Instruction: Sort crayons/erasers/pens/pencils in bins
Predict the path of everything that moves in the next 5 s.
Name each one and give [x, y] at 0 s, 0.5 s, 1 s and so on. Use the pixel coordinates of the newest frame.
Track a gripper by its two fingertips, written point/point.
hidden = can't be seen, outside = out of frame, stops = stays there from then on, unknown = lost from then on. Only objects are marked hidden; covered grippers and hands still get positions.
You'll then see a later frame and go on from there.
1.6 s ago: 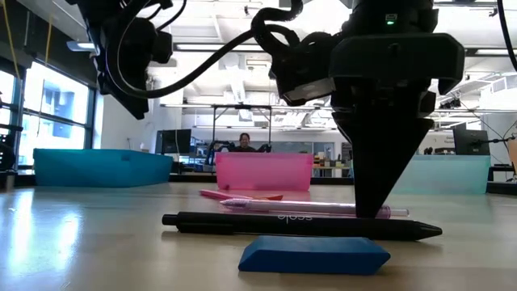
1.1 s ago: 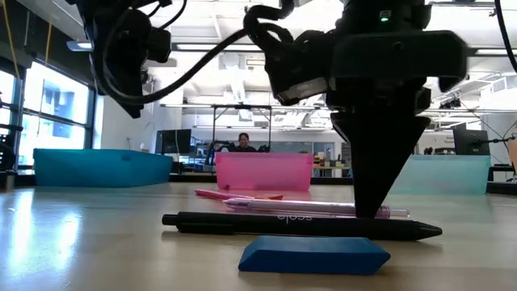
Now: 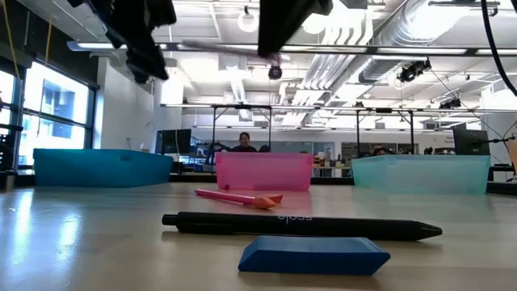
translucent pink pen: [230, 51] [241, 6] hidden hidden [221, 0] [206, 24] [179, 71] [150, 97] [122, 123] hidden hidden
robot's left gripper: [166, 79]/[160, 61] [191, 22]/outside outside outside outside [211, 12]/[211, 11] [183, 75]/[183, 74] [135, 109]/[137, 109] [114, 132]/[115, 132] [106, 148]/[108, 149] [112, 142]/[114, 143]
robot's right gripper: [267, 60]/[269, 61] [259, 13]/[261, 14] outside outside outside/[223, 0] [222, 14]/[231, 21] [242, 46]/[253, 51] [238, 60]/[247, 65] [224, 79]/[232, 87] [221, 102]/[228, 109] [237, 117]/[240, 124]

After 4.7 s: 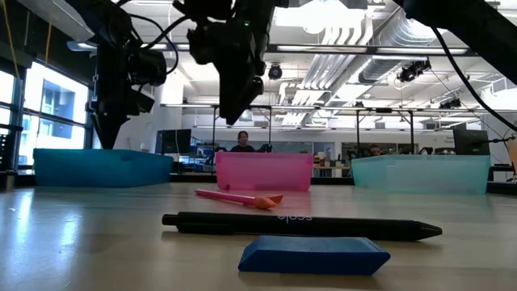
red eraser: [265, 200] [265, 200] [265, 200] [265, 200] [265, 200] [269, 200] [277, 193] [286, 181] [318, 177] [372, 150] [437, 83]
robot's left gripper: [106, 148]/[109, 149] [120, 130]/[123, 131] [127, 102]/[130, 100] [126, 94]/[129, 91] [126, 94]/[130, 91] [126, 94]/[130, 91] [126, 94]/[130, 91] [126, 94]/[130, 91] [127, 94]/[131, 91] [138, 92]/[143, 89] [141, 91]/[148, 87]
robot's right gripper: [226, 116]/[232, 122] [241, 115]/[240, 122] [259, 142]/[249, 144] [271, 181]/[254, 176] [277, 204]/[259, 197] [275, 211]/[266, 208] [281, 206]/[276, 205] [288, 183]/[284, 183] [310, 174]/[306, 174] [372, 153]/[368, 154] [437, 87]/[434, 89]

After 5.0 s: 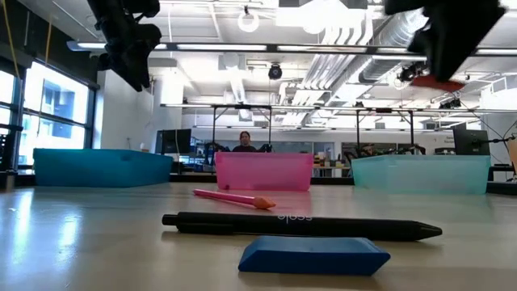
red eraser: [437, 83] [515, 66] hidden hidden hidden hidden hidden hidden hidden hidden hidden
robot's left gripper: [141, 91]/[148, 87] [165, 77]/[172, 70] [202, 33]/[206, 20] [226, 15]/outside [230, 36]/[230, 13] [235, 32]/outside outside outside [182, 51]/outside [199, 91]/[179, 54] [223, 140]/[209, 116]
robot's right gripper: [437, 87]/[434, 89] outside outside outside outside outside outside outside [500, 50]/[512, 71] [488, 52]/[499, 72] [473, 54]/[485, 73]

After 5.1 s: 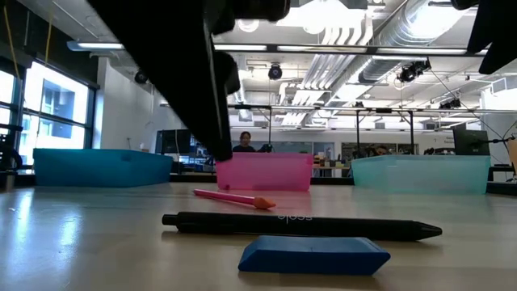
black pen: [302, 226] [304, 226] [309, 224] [312, 190] [313, 170] hidden hidden hidden hidden [210, 33] [172, 86]
robot's left gripper: [224, 157]/[210, 139] [214, 228]/[197, 242] [223, 231]/[218, 238] [210, 236]/[207, 237] [253, 143]/[252, 142] [302, 40]/[302, 37] outside outside outside [201, 39]/[201, 38] [159, 95]/[160, 95]
robot's right gripper: [473, 54]/[484, 73] [471, 54]/[483, 73] [470, 50]/[481, 70] [467, 19]/[475, 48] outside outside outside outside outside outside outside

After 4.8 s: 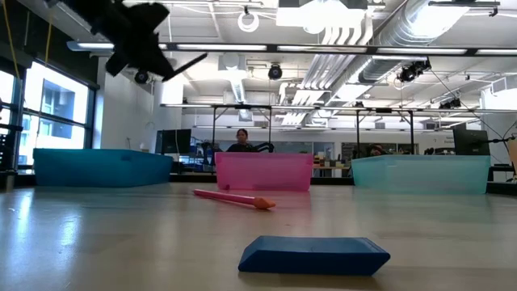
black pen: [185, 67] [153, 115] [133, 139] [128, 156] hidden hidden hidden hidden hidden hidden hidden
robot's left gripper: [174, 74]/[175, 74] [141, 120]/[142, 120] [122, 143]/[123, 143] [108, 163]/[109, 163] [102, 170]/[107, 170] [107, 155]/[117, 156] [151, 96]/[158, 91] [160, 41]/[162, 29] [152, 52]/[156, 44] stops
robot's right gripper: outside outside [317, 7]/[325, 24] [308, 32]/[315, 44] [307, 39]/[314, 49] [306, 38]/[312, 46] [295, 13]/[301, 24] outside [255, 34]/[268, 47] [254, 100]/[273, 109] [239, 122]/[261, 132]

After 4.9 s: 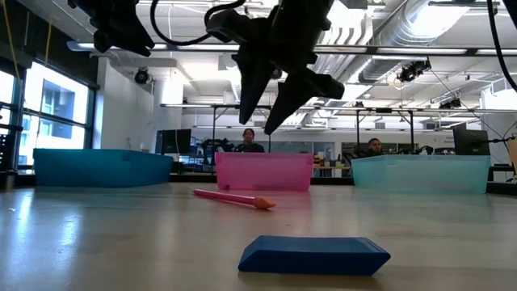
pink pencil with orange cap: [234, 198] [234, 198] [234, 198] [239, 198] [264, 199] [282, 199] [301, 192] [336, 159] [370, 126] [401, 107] [403, 139]
robot's left gripper: [151, 55]/[154, 48] [152, 59]/[155, 52] [154, 63]/[157, 57] [154, 63]/[157, 57] [151, 65]/[154, 59] [150, 66]/[153, 60] [150, 67]/[153, 61] [150, 67]/[152, 61] [150, 66]/[153, 61] [160, 66]/[164, 60] [181, 62]/[187, 54]
robot's right gripper: [245, 123]/[267, 132] [228, 156]/[252, 165] [225, 195]/[251, 201] [249, 208]/[263, 210] [279, 214]/[284, 215] [297, 215]/[297, 215] [305, 193]/[305, 193] [315, 121]/[315, 121] [364, 86]/[364, 86] [413, 110]/[413, 110] [412, 146]/[412, 146]

